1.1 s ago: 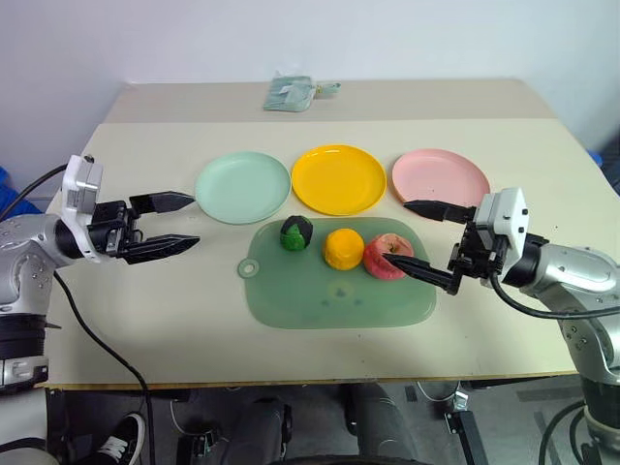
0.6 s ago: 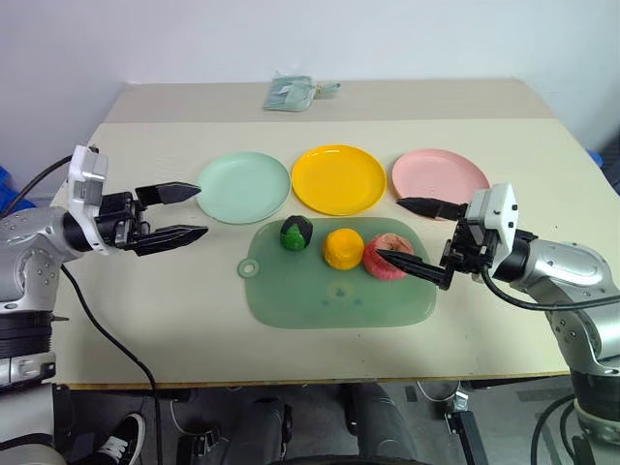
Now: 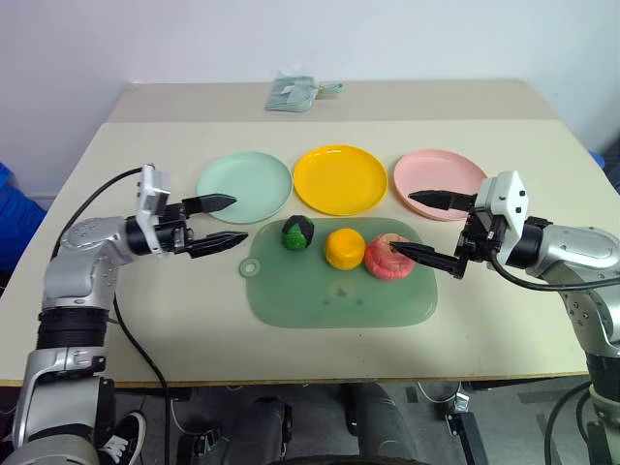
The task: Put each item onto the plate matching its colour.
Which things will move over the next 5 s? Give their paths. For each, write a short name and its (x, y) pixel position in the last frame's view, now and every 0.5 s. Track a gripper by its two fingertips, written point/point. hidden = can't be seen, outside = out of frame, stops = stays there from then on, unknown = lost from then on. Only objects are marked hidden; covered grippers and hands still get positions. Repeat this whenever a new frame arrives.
green and black fruit: (296, 233) (296, 233) (297, 232) (286, 214) (238, 158) (235, 187) (235, 186) (235, 185) (232, 186) (227, 187) (226, 186)
yellow-orange fruit: (343, 249) (343, 249) (343, 249) (343, 249) (343, 249) (343, 249) (342, 248) (342, 248) (334, 221) (325, 187) (318, 177)
left gripper: (237, 200)/(249, 234) (288, 200)/(299, 236) (305, 209)/(313, 242) (290, 202)/(300, 224) (234, 139)/(262, 152) (243, 147)/(271, 166) (246, 187)/(260, 219) (249, 227)/(249, 271) (245, 211)/(251, 253) (239, 191)/(255, 231) (251, 200)/(261, 243)
right gripper: (408, 196)/(388, 243) (407, 194)/(386, 240) (412, 190)/(388, 236) (420, 181)/(393, 225) (426, 154)/(393, 195) (398, 167)/(371, 209) (370, 198)/(351, 236) (343, 229)/(330, 263) (345, 195)/(328, 219) (349, 155)/(326, 171) (384, 158)/(357, 185)

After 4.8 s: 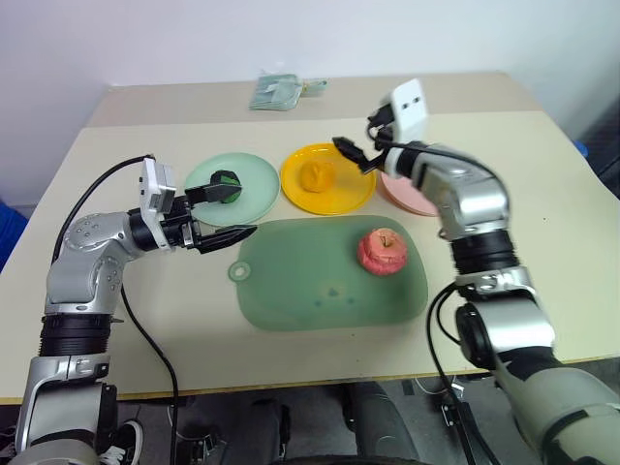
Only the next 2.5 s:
green and black fruit: (225, 187) (229, 186) (233, 185) (237, 184) stops
red apple: (382, 251) (383, 251) (388, 250) (397, 232) (423, 208) (444, 189)
left gripper: (242, 188)/(258, 228) (261, 212)/(264, 258) (263, 214)/(264, 259) (259, 213)/(262, 258) (252, 202)/(259, 244) (239, 191)/(250, 232)
right gripper: (367, 119)/(332, 139) (400, 203)/(380, 235) (396, 224)/(375, 256) (399, 213)/(377, 242) (399, 184)/(375, 217) (379, 190)/(358, 230)

